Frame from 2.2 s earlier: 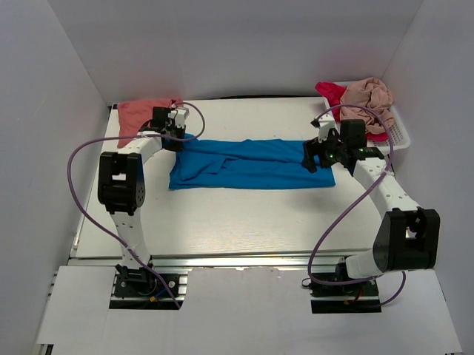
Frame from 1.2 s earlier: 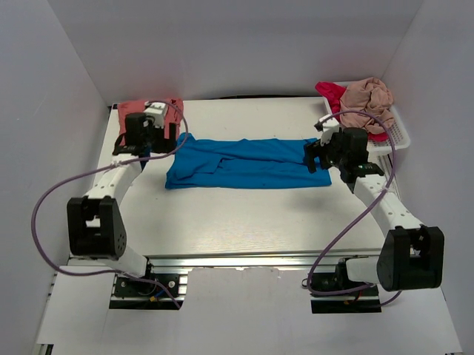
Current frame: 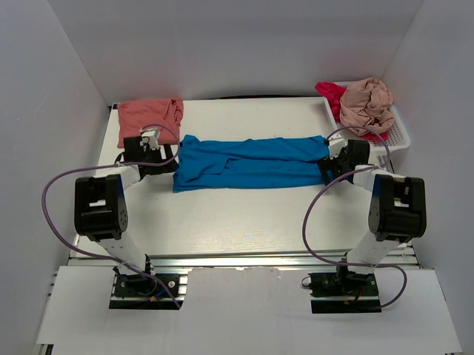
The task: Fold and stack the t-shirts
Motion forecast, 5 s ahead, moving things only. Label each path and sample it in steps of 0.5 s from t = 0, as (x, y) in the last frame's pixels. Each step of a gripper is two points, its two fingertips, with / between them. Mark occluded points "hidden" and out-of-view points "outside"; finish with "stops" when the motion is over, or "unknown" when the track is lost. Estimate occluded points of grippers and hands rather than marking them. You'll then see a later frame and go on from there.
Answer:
blue t-shirt: (250, 163) (253, 163) (253, 161) (252, 156) (250, 155) (249, 159) (247, 169) (245, 176) stops
robot's left gripper: (161, 168)/(179, 166) (191, 169)/(197, 170) (193, 164)/(193, 164) (193, 158)/(193, 158) (195, 136)/(195, 136) (216, 119)/(216, 119) (255, 119)/(255, 119) (232, 110)/(250, 114) (173, 74)/(200, 75) (184, 168)/(204, 178) (193, 181)/(211, 196)
robot's right gripper: (323, 177)/(342, 168) (330, 172)/(350, 162) (328, 183)/(348, 173) (333, 171)/(333, 171) (309, 200)/(309, 200) (255, 214)/(255, 214) (224, 230)/(224, 230) (218, 260)/(212, 240) (238, 199)/(245, 175) (267, 215)/(275, 194) (272, 228)/(278, 207)

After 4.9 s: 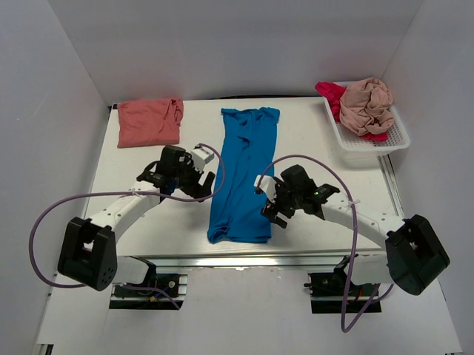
robot's left gripper: (193, 180)/(211, 193) (202, 189)/(218, 202) (193, 173)/(210, 184) (137, 178)/(161, 175) (136, 182)/(160, 179) (136, 180)/(159, 176) (136, 180)/(159, 176) (136, 180)/(159, 176) (130, 182)/(153, 176) (120, 143)/(143, 130) (151, 128)/(167, 124)
robot's right gripper: (270, 220)/(277, 199) (269, 243)/(272, 221) (267, 219)/(275, 198) (300, 184)/(319, 174) (308, 191)/(329, 184) (317, 181)/(339, 178) (317, 181)/(339, 178) (317, 181)/(339, 178) (317, 181)/(339, 178) (331, 143)/(355, 148) (310, 156)/(333, 149)

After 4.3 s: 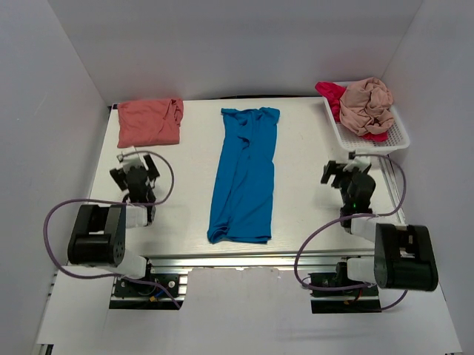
robot's left gripper: (123, 173)/(146, 163) (144, 120)/(164, 111) (184, 143)/(180, 133) (142, 90)/(165, 87) (199, 138)/(228, 141) (210, 142)/(237, 142) (213, 142)/(241, 140) (200, 138)/(227, 125) (202, 144)/(229, 132) (187, 165)/(212, 155) (179, 189)/(198, 184)
robot's right gripper: (326, 165)/(349, 167) (314, 144)/(338, 144) (300, 178)/(314, 166) (284, 161)/(300, 150) (238, 160)/(261, 146) (222, 181)/(244, 169) (215, 184)/(239, 175) (215, 182)/(240, 172) (210, 212)/(231, 198) (237, 206)/(258, 192) (262, 208)/(285, 199)

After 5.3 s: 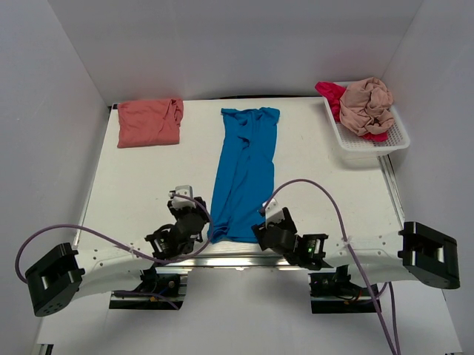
blue t-shirt: (244, 176) (244, 176) (244, 176) (244, 176) (244, 176) (244, 177) (244, 179) (246, 177) (249, 169) (250, 165) (250, 162)
robot's left gripper: (188, 203)/(205, 201) (200, 218)/(213, 217) (212, 216)/(224, 215) (201, 237)/(211, 236) (204, 235)/(214, 234) (209, 235)/(210, 234) (209, 234)/(209, 234) (209, 234)/(209, 234) (213, 207)/(213, 207) (221, 184)/(221, 184) (223, 161)/(223, 161)
robot's right gripper: (259, 231)/(278, 220) (255, 236)/(273, 226) (257, 236)/(275, 227) (260, 242)/(277, 235) (257, 240)/(272, 233) (263, 236)/(265, 235) (264, 236)/(264, 236) (264, 249)/(264, 249) (273, 226)/(273, 226) (274, 191)/(274, 191) (270, 170)/(270, 170)

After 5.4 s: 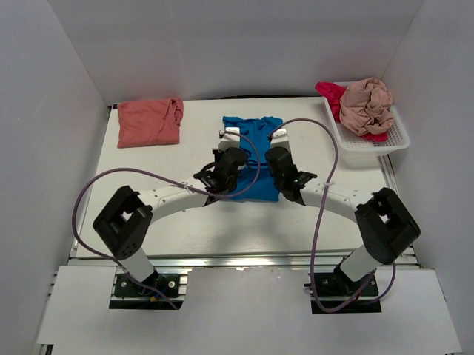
blue t-shirt: (250, 159) (250, 159) (250, 158) (250, 158) (250, 158) (250, 158) (250, 158) (250, 158) (249, 158) (248, 158) (242, 163)
robot's left gripper: (226, 156)/(226, 156) (225, 158)/(225, 158) (221, 145)/(239, 146) (212, 148)/(236, 145) (199, 203)/(222, 203) (206, 197)/(228, 197) (214, 192)/(236, 192) (208, 192)/(228, 191) (217, 192)/(226, 192) (220, 192)/(220, 192) (210, 184)/(210, 184)
robot's right gripper: (280, 161)/(280, 161) (275, 157)/(275, 157) (268, 158)/(281, 155) (271, 154)/(285, 153) (272, 193)/(283, 191) (268, 200)/(279, 198) (266, 201)/(278, 198) (272, 197)/(283, 195) (273, 195)/(274, 194) (273, 194)/(273, 194) (276, 189)/(276, 189)

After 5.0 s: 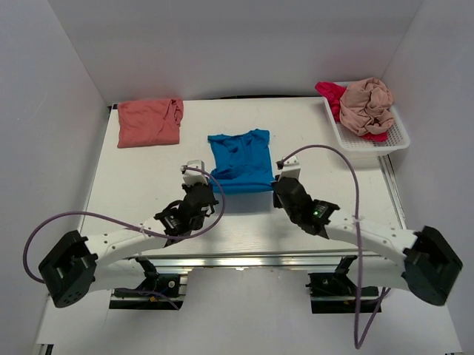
blue t-shirt: (241, 163) (246, 173) (246, 172) (248, 165) (248, 160) (245, 152) (237, 152) (235, 152) stops
robot's left gripper: (210, 184)/(210, 184) (211, 184)/(211, 184) (219, 170)/(219, 170) (218, 147)/(218, 147) (212, 143)/(212, 143) (207, 134)/(207, 134) (201, 135)/(205, 135) (187, 115)/(210, 107) (201, 172)/(223, 165) (199, 181)/(218, 176) (206, 174)/(219, 172)
robot's right gripper: (277, 188)/(277, 188) (282, 195)/(282, 195) (280, 175)/(280, 175) (283, 160)/(283, 160) (276, 137)/(276, 137) (267, 125)/(267, 125) (258, 134)/(268, 132) (256, 121)/(271, 118) (260, 149)/(273, 146) (264, 156)/(272, 154) (265, 163)/(271, 161)

